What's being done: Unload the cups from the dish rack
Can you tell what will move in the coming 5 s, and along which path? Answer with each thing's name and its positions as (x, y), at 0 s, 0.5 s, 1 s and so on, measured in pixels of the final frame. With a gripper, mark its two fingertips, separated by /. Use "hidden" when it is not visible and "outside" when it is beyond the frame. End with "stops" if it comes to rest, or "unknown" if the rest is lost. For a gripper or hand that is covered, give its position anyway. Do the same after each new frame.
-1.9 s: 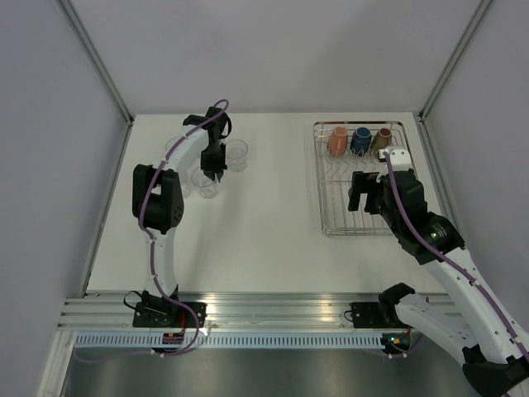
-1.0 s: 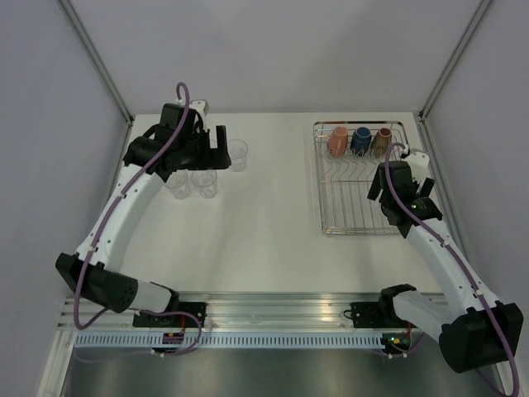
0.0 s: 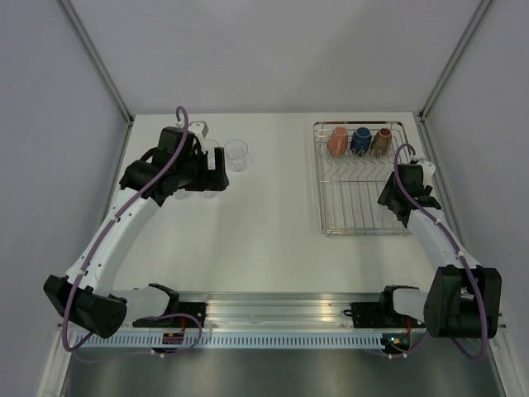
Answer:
clear plastic cup: (386, 212) (386, 200) (344, 168) (305, 175) (284, 175) (268, 172) (254, 159) (237, 163) (233, 174) (234, 179) (235, 181)
robot's left gripper: (198, 182)/(227, 182) (212, 183)/(239, 184) (248, 180)/(263, 182) (265, 178)/(267, 182) (269, 178)/(265, 182) (267, 179)/(267, 179) (256, 158)/(256, 158) (246, 165)/(246, 165) (244, 180)/(244, 180) (246, 185)/(246, 185) (241, 185)/(249, 187)
robot's right gripper: (388, 200)/(409, 209) (384, 183)/(405, 192) (353, 157)/(368, 162) (312, 168)/(318, 164) (281, 175)/(285, 170) (276, 171)/(281, 163) (302, 155)/(325, 151) (331, 171)/(361, 169) (348, 177)/(381, 176) (348, 182)/(381, 180) (343, 181)/(376, 180)

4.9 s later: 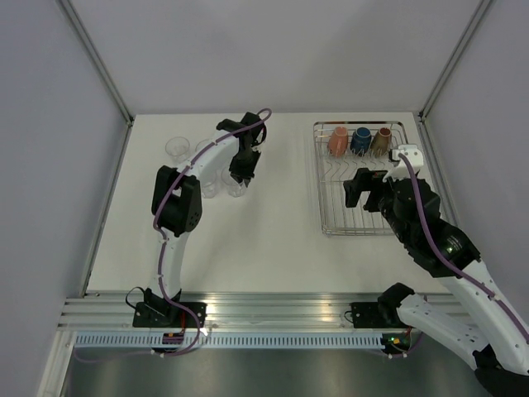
salmon pink mug: (337, 141) (337, 141) (337, 141) (337, 141) (337, 141) (337, 141) (338, 140) (342, 130) (337, 135) stops
robot's left gripper: (243, 185)/(247, 186) (236, 170)/(261, 175) (209, 154)/(239, 156) (178, 180)/(209, 180) (183, 189)/(213, 189) (186, 189)/(216, 190) (189, 190)/(218, 191) stops
robot's right gripper: (345, 181)/(378, 180) (336, 168)/(368, 168) (336, 149)/(366, 150) (330, 136)/(357, 135) (330, 135)/(352, 134) (329, 141)/(348, 140) (330, 139)/(349, 138) (334, 124)/(353, 123) (334, 130)/(349, 130) (329, 135)/(349, 134) (329, 137)/(346, 135)

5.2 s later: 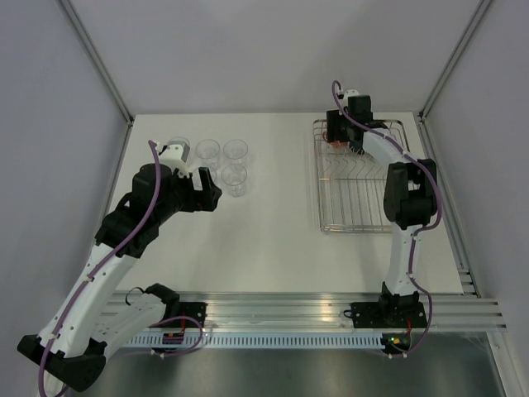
salmon pink mug: (336, 136) (323, 141) (309, 147) (295, 153) (285, 178) (278, 197) (277, 199) (277, 197) (261, 179) (221, 186) (187, 205)
robot's left gripper: (191, 189)/(220, 190) (193, 189)/(222, 191) (201, 177)/(229, 180) (236, 143)/(260, 149) (263, 163)/(276, 174) (275, 179)/(281, 185) (279, 185)/(279, 185) (274, 183)/(274, 183) (258, 167)/(258, 167) (201, 173)/(201, 173) (172, 209)/(172, 209)
robot's right gripper: (328, 137)/(346, 134) (330, 134)/(349, 132) (328, 127)/(346, 123) (293, 165)/(305, 149) (282, 198)/(287, 177) (277, 212)/(279, 188) (277, 215)/(278, 192) (276, 214)/(279, 185) (281, 209)/(290, 179) (295, 205)/(311, 176) (302, 192)/(325, 171)

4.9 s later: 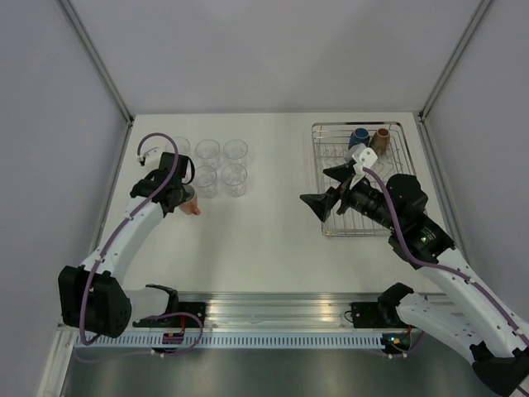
salmon pink mug: (188, 200) (186, 217) stops
dark blue mug: (359, 142) (359, 142) hidden hidden (359, 142) (358, 142) (356, 143) (356, 142) (358, 126) (320, 144) (272, 174)
robot's left gripper: (174, 199)/(174, 199) (172, 217)/(172, 217) (157, 217)/(177, 201) (145, 190)/(172, 175) (150, 201)/(179, 191) (155, 202)/(185, 194) (158, 200)/(187, 193) (158, 200)/(187, 193) (162, 200)/(191, 193) (218, 186)/(234, 185) (243, 184)/(243, 178)
robot's right gripper: (301, 195)/(323, 171) (310, 177)/(338, 166) (326, 145)/(357, 145) (351, 120)/(379, 126) (347, 124)/(374, 125) (348, 137)/(373, 137) (347, 142)/(368, 142) (348, 142)/(367, 142) (353, 120)/(373, 121) (316, 139)/(332, 140) (264, 178)/(272, 170)

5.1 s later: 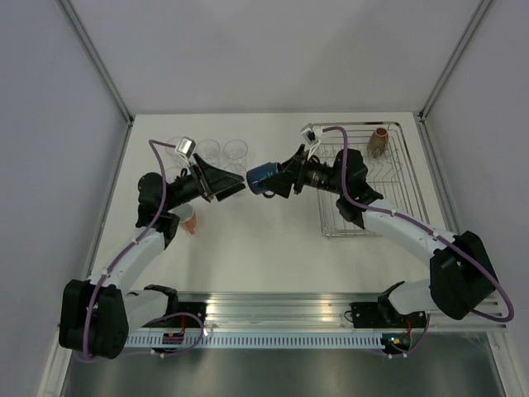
dark blue mug: (264, 179) (251, 185) (247, 188) (231, 193) (217, 213) (213, 216) stops
robot's left gripper: (244, 184)/(243, 177) (247, 184)/(245, 182) (247, 185)/(247, 185) (231, 186)/(231, 186) (224, 208)/(224, 208) (222, 210)/(222, 210) (218, 212)/(223, 211) (205, 204)/(231, 194) (190, 190)/(219, 187) (184, 201)/(214, 201) (184, 203)/(214, 203)
robot's right gripper: (260, 182)/(267, 172) (247, 191)/(250, 178) (247, 198)/(251, 181) (277, 189)/(297, 175) (304, 197)/(331, 189) (308, 201)/(336, 194) (307, 202)/(335, 194) (321, 175)/(351, 174) (358, 144)/(386, 150) (370, 133)/(397, 135) (368, 146)/(392, 147)

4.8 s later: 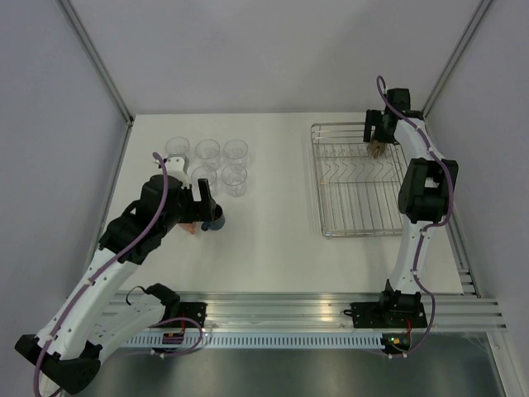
brown mug: (378, 143) (378, 143) (378, 141) (381, 136) (376, 123) (336, 132) (290, 169) (280, 180) (269, 184) (255, 198) (244, 211)
robot's left gripper: (184, 203)/(214, 202) (184, 203)/(215, 203) (185, 204)/(215, 204) (187, 205)/(216, 206) (192, 205)/(221, 207) (232, 189)/(253, 190) (264, 178)/(271, 173) (274, 179)/(273, 178) (272, 180)/(272, 180) (264, 180)/(264, 180) (251, 207)/(251, 207)
robot's right gripper: (369, 142)/(394, 143) (370, 142)/(390, 143) (372, 142)/(389, 143) (374, 137)/(392, 137) (374, 117)/(393, 119) (329, 127)/(342, 128) (287, 173)/(291, 164) (277, 185)/(278, 172) (277, 186)/(285, 168) (320, 179)/(347, 171) (329, 193)/(357, 187)

